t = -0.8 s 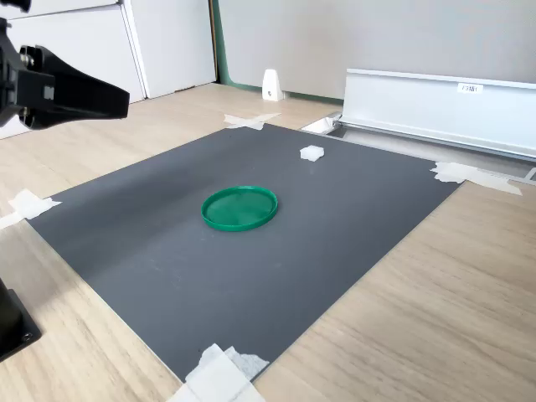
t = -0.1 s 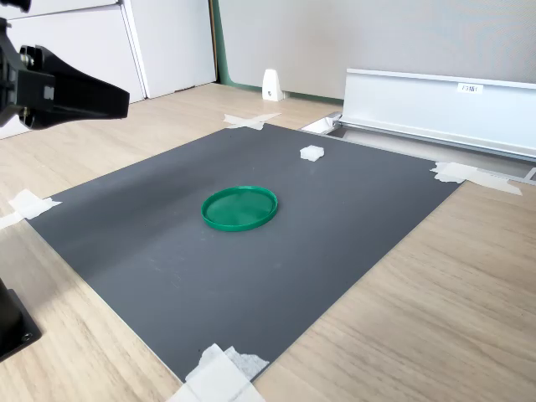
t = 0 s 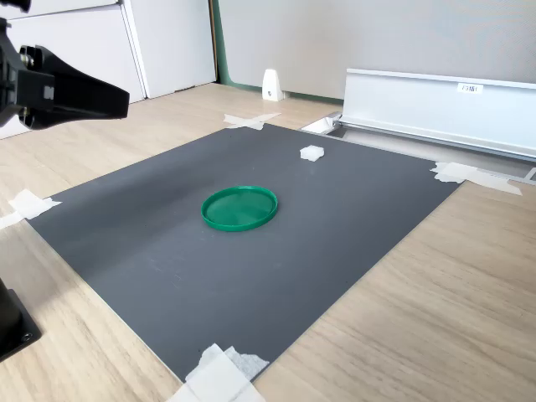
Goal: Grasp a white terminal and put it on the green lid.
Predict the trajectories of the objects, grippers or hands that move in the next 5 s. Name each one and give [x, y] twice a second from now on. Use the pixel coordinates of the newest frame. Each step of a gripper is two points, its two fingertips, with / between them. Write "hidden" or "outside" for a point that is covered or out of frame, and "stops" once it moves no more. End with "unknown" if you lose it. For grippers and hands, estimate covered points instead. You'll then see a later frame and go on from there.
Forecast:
white terminal block: [312, 153] [312, 153] [312, 153] [312, 153] [312, 153] [312, 153] [312, 153] [312, 153] [312, 153] [312, 132] [312, 97]
gripper: [119, 100]/[119, 100] [114, 33]/[114, 33] outside [185, 2]/[186, 2] [216, 11]/[259, 9] [269, 18]/[314, 21] [290, 78]/[328, 87] [296, 119]/[332, 130] [297, 138]/[332, 151] [298, 146]/[334, 158] [307, 149]/[327, 155]

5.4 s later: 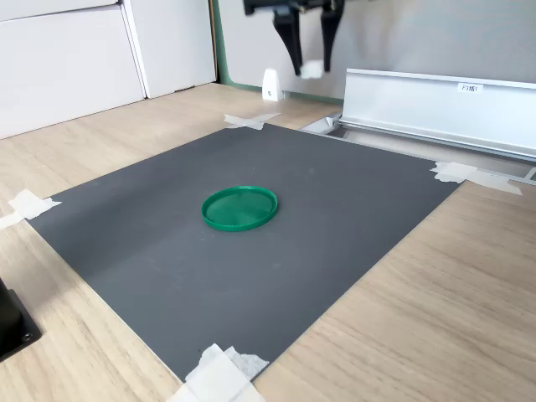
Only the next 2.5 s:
white terminal block: [312, 70] [265, 126] [231, 178] [237, 195] [241, 199] [244, 201]
gripper: [306, 81]/[332, 80] [235, 101]/[264, 98] [218, 169]/[248, 166] [225, 196]/[253, 194] [217, 178]/[277, 171] outside

